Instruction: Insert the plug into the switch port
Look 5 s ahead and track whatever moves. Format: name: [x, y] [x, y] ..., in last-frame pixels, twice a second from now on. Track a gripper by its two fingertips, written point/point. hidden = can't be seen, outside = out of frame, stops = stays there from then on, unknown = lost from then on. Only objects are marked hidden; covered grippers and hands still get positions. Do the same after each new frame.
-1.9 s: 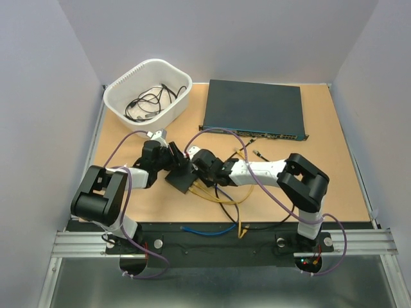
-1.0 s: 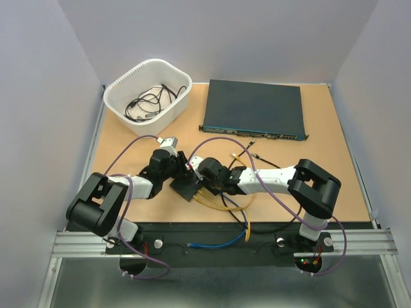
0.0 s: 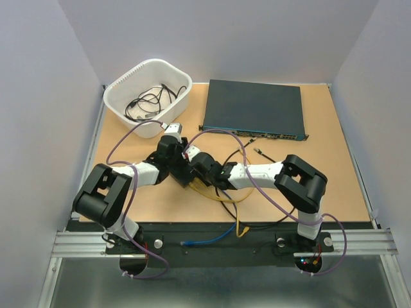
small black network switch: [185, 170] [179, 169] [183, 171] [188, 174] [189, 174] [189, 174] [189, 174] [190, 176] [189, 180] stops
black ethernet cable: [256, 185] [252, 184] [254, 185] [257, 186] [258, 187] [258, 187] [259, 190] [260, 198] [253, 206] [249, 209] [249, 209]
blue ethernet cable: [215, 213] [211, 212] [213, 216] [217, 220] [218, 220] [218, 220] [218, 221] [216, 225] [212, 237] [211, 243] [211, 244]
yellow ethernet cable: [223, 209] [218, 207] [220, 210] [223, 211] [223, 212] [223, 212] [223, 212] [223, 216] [219, 226] [217, 230] [217, 230]
yellow ethernet cable: [229, 180] [225, 178] [227, 181] [231, 184] [231, 184] [231, 184] [231, 185] [230, 188] [226, 196] [224, 200] [224, 201]
robot's left gripper: [185, 154]/[193, 154] [177, 153]/[188, 152] [182, 155]/[193, 154] [184, 160]/[195, 158] [184, 160]/[195, 157] [184, 160]/[195, 158] [184, 160]/[195, 158] [186, 154]/[196, 153] [188, 155]/[197, 155] [195, 157]/[202, 157] [199, 160]/[204, 160]
robot's right gripper: [203, 177]/[204, 176] [195, 174]/[196, 173] [192, 178]/[200, 172] [205, 158]/[218, 153] [243, 139]/[253, 140] [245, 141]/[252, 143] [248, 143]/[249, 144] [231, 146]/[232, 146] [207, 168]/[208, 167] [201, 172]/[201, 171] [200, 172]/[200, 172]

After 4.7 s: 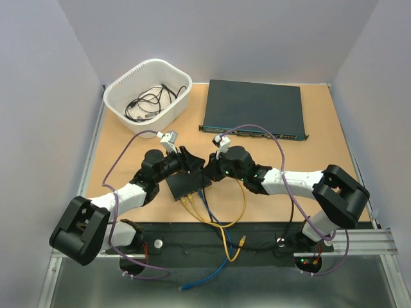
blue ethernet cable: [211, 243] [212, 244] [213, 245] [217, 247] stops
robot's left gripper: [198, 159]/[204, 160] [201, 160]/[202, 160] [202, 160]/[203, 160] [206, 160]/[207, 161] [207, 164]/[208, 165] [207, 164]/[208, 165] [208, 165]/[208, 166] stops
robot's right gripper: [200, 172]/[201, 172] [199, 173]/[199, 173] [198, 170]/[205, 165] [208, 178]/[211, 172] [206, 178]/[208, 174] [204, 179]/[206, 175] [203, 179]/[204, 176] [202, 177]/[203, 175] [202, 179]/[203, 176] stops

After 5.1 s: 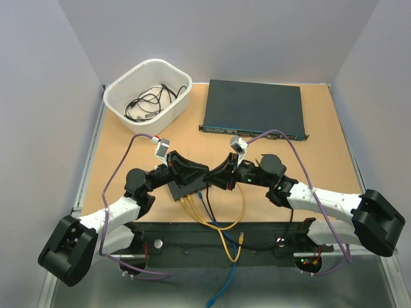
small black network switch: [189, 182] [189, 182] [189, 182] [189, 182] [189, 182] [189, 182] [185, 180] [183, 178] [182, 176] [184, 176] [185, 179]
black ethernet cable: [250, 210] [250, 210] [250, 211] [249, 218] [247, 223] [247, 222] [246, 219] [246, 215] [247, 212] [249, 211] [250, 210]
blue ethernet cable: [218, 248] [218, 248] [218, 248] [217, 248] [215, 248] [215, 248] [214, 244] [213, 240] [213, 237] [217, 234] [225, 231]
yellow ethernet cable: [223, 201] [223, 202] [223, 203] [223, 204] [223, 205] [223, 205] [223, 202] [224, 197] [225, 194] [227, 192] [230, 189]
robot's left gripper: [208, 168]/[208, 169] [208, 167]/[209, 169] [184, 149]/[193, 149] [175, 163]/[183, 160] [174, 162]/[182, 159] [175, 159]/[183, 156] [178, 155]/[185, 152] [178, 157]/[185, 154] [180, 159]/[187, 156] [182, 158]/[187, 156] [180, 165]/[184, 164]
robot's right gripper: [202, 180]/[202, 178] [203, 180]/[204, 179] [206, 172]/[207, 171] [213, 191]/[214, 190] [209, 198]/[211, 197] [208, 194]/[210, 193] [207, 189]/[209, 188] [207, 183]/[209, 182] [207, 179]/[209, 178] stops

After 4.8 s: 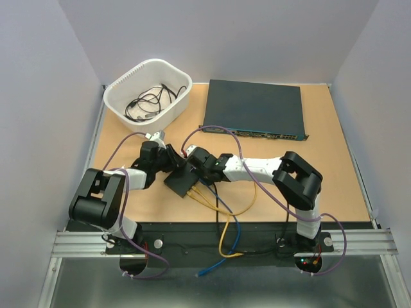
small black network switch: [184, 178] [186, 181] [187, 179] [190, 176] [195, 172] [195, 171] [190, 172] [183, 174] stops
black ethernet cable: [250, 210] [251, 210] [252, 210] [252, 210] [256, 205] [257, 199] [256, 192] [253, 188] stops
blue ethernet cable: [222, 231] [229, 230] [229, 229] [230, 228] [236, 222] [240, 218] [241, 214] [240, 212] [241, 215] stops
yellow ethernet cable: [220, 226] [225, 225] [226, 225] [227, 224] [233, 217] [237, 213] [237, 209] stops
yellow ethernet cable: [229, 190] [232, 187] [232, 186] [233, 186] [240, 179] [242, 176] [237, 174] [228, 175] stops
robot's left gripper: [181, 163]/[185, 161] [180, 166]/[186, 164] [182, 164]/[189, 162] [188, 160]/[191, 159] [193, 157]/[197, 157] [197, 155]/[201, 154] [181, 161]/[190, 159] [179, 161]/[188, 159] stops
robot's right gripper: [208, 177]/[209, 175] [209, 177]/[211, 176] [210, 177]/[211, 175] [213, 175]/[214, 174] [216, 171]/[217, 169] [219, 168]/[220, 166] [205, 169]/[206, 168] [201, 170]/[203, 167] [202, 175]/[211, 165] [208, 176]/[212, 172] [209, 175]/[211, 173]

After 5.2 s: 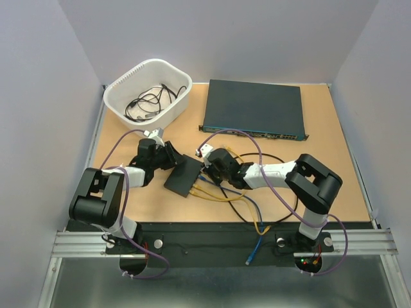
small black network switch: [184, 175] [182, 172] [179, 168] stops
blue ethernet cable: [241, 215] [238, 213] [236, 208] stops
yellow ethernet cable: [236, 210] [233, 208] [230, 204] stops
robot's left gripper: [179, 160]/[185, 158] [179, 158]/[184, 156] [178, 152]/[183, 151] [179, 151]/[185, 149] [175, 156]/[187, 152] [161, 141]/[175, 136] [143, 148]/[157, 142] [122, 142]/[142, 137] [118, 145]/[139, 139] stops
robot's right gripper: [209, 174]/[210, 173] [205, 174]/[206, 173] [202, 169]/[203, 168] [204, 169]/[205, 166] [199, 165]/[206, 156] [207, 176]/[220, 160] [225, 178]/[239, 163] [232, 174]/[248, 162] [234, 173]/[250, 163] [232, 176]/[248, 165] [232, 177]/[247, 165]

